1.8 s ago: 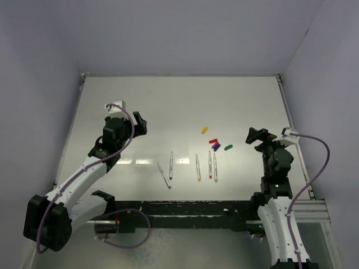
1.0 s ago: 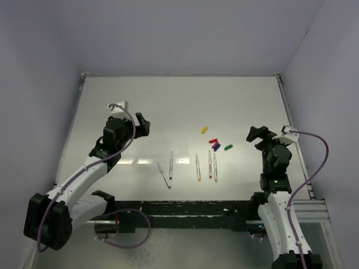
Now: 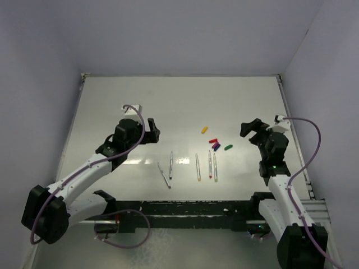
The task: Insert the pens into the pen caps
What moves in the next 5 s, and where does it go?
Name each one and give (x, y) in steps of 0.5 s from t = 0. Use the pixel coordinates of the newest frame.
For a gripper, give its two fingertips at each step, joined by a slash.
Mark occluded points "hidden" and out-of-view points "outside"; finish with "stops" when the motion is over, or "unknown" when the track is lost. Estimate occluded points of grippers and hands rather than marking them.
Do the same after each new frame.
white pen with purple end: (164, 175) (164, 175) (164, 175) (164, 175) (164, 175) (159, 177) (154, 179) (155, 179) (156, 180) (158, 174) (164, 163)
robot's left gripper: (141, 131)/(158, 131) (149, 154)/(166, 155) (152, 168)/(168, 170) (151, 171)/(166, 172) (152, 172)/(167, 173) (152, 176)/(160, 177) (151, 179)/(157, 179) (154, 178)/(157, 179) (156, 180)/(156, 180) (160, 173)/(160, 173) (162, 162)/(162, 162)
robot's right gripper: (243, 123)/(259, 130) (244, 123)/(260, 130) (244, 124)/(261, 132) (244, 125)/(260, 132) (243, 125)/(259, 132) (244, 125)/(260, 132) (244, 124)/(260, 131) (245, 124)/(261, 131) (245, 124)/(261, 131) (241, 127)/(258, 134) (224, 129)/(239, 132)

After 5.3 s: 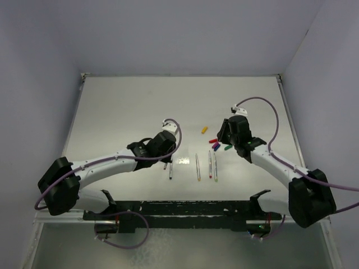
robot's right gripper: (218, 134)/(222, 135) (213, 135)/(218, 136) (211, 140)/(216, 141) (209, 143)/(214, 144) (207, 143)/(214, 145) (207, 145)/(215, 147) (208, 146)/(216, 148) (211, 145)/(219, 147) (214, 145)/(219, 146) (215, 144)/(217, 145) (215, 143)/(215, 143)

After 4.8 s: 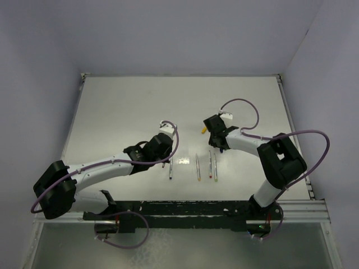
white pen with purple end: (168, 154) (169, 153) (180, 144) (197, 142) (203, 142) (204, 140) (204, 140) (203, 141) (203, 141) (204, 140) (204, 137)
purple pen cap: hidden hidden hidden (211, 115) (210, 116) (209, 117) (209, 119) (208, 118) (208, 117) (208, 117) (206, 121)
robot's left gripper: (169, 152)/(169, 152) (168, 152)/(168, 152) (182, 142)/(182, 142) (200, 141)/(200, 141) (204, 141)/(204, 141) (206, 139)/(206, 139) (205, 139)/(205, 139) (204, 141)/(204, 141) (205, 140)/(205, 140) (205, 139)/(205, 139) (205, 137)/(205, 137)
robot's right gripper: (215, 143)/(215, 143) (216, 142)/(216, 142) (217, 118)/(217, 118) (213, 117)/(213, 117) (210, 116)/(210, 116) (209, 118)/(209, 118) (208, 119)/(208, 119) (208, 119)/(208, 119) (208, 117)/(208, 117) (208, 117)/(208, 117) (207, 120)/(207, 120)

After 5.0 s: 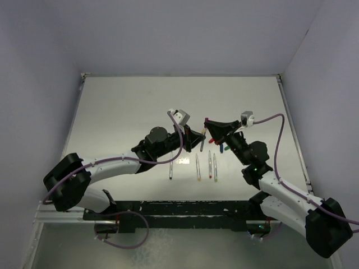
white pen with purple end: (204, 137) (201, 139) (198, 139) (196, 139) (196, 138) (194, 135) (187, 127) (170, 121) (161, 128) stops
purple pen cap: (206, 121) (202, 124) (200, 124) (199, 124) (198, 123) (196, 121) (189, 113) (171, 108) hidden hidden hidden
robot's left gripper: (205, 136)/(205, 136) (202, 136)/(202, 136) (198, 136)/(198, 136) (196, 135)/(196, 135) (196, 135)/(196, 135) (196, 133)/(196, 133) (190, 128)/(190, 128) (169, 119)/(169, 119) (161, 127)/(161, 127) (159, 129)/(160, 129) (159, 129)/(162, 129)
robot's right gripper: (206, 121)/(206, 121) (202, 125)/(202, 125) (199, 126)/(199, 126) (198, 126)/(198, 126) (197, 126)/(197, 126) (196, 124)/(196, 124) (193, 114)/(204, 111) (201, 116)/(215, 114) (205, 121)/(219, 121) (204, 123)/(218, 123) (204, 124)/(218, 124)

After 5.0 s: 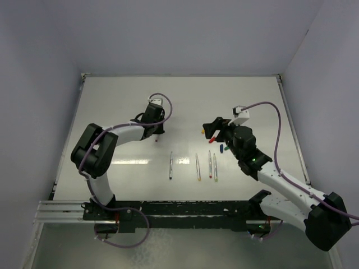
white pen with blue end: (171, 165) (171, 165) (171, 165) (171, 166) (171, 166) (171, 166) (171, 166) (173, 164) (181, 155) (188, 146) (188, 144)
robot's left gripper: (159, 129)/(162, 129) (162, 128)/(165, 128) (168, 155)/(173, 156) (168, 163)/(173, 164) (168, 166)/(172, 168) (168, 168)/(171, 169) (169, 170)/(170, 170) (170, 169)/(170, 169) (183, 156)/(183, 156) (185, 148)/(185, 148) (187, 147)/(187, 147)
robot's right gripper: (204, 124)/(218, 124) (213, 127)/(230, 132) (219, 130)/(235, 135) (220, 133)/(235, 139) (220, 132)/(235, 138) (221, 131)/(235, 136) (223, 130)/(238, 136) (223, 133)/(237, 139) (224, 137)/(230, 138) (220, 141)/(226, 142) (219, 141)/(224, 142)

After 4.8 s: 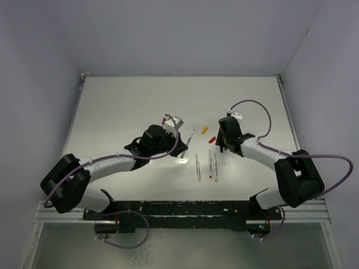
white pen with blue end: (188, 143) (188, 144) (188, 145) (188, 145) (189, 145) (189, 146) (190, 146) (190, 146) (189, 146) (189, 145) (196, 146)
robot's left gripper: (187, 147)/(187, 147) (188, 148)/(188, 148) (188, 148)/(188, 148) (188, 148)/(188, 148) (188, 149)/(188, 149) (188, 150)/(188, 150) (189, 150)/(189, 150) (189, 150)/(189, 150) (189, 149)/(189, 149) (188, 149)/(188, 149) (195, 150)/(195, 150)
robot's right gripper: (219, 140)/(224, 141) (219, 142)/(224, 143) (219, 144)/(223, 145) (221, 145)/(223, 146) (220, 147)/(225, 148) (218, 149)/(223, 150) (217, 147)/(222, 149) (218, 147)/(221, 148) (218, 146)/(218, 146) (221, 148)/(221, 148) (223, 124)/(223, 124)

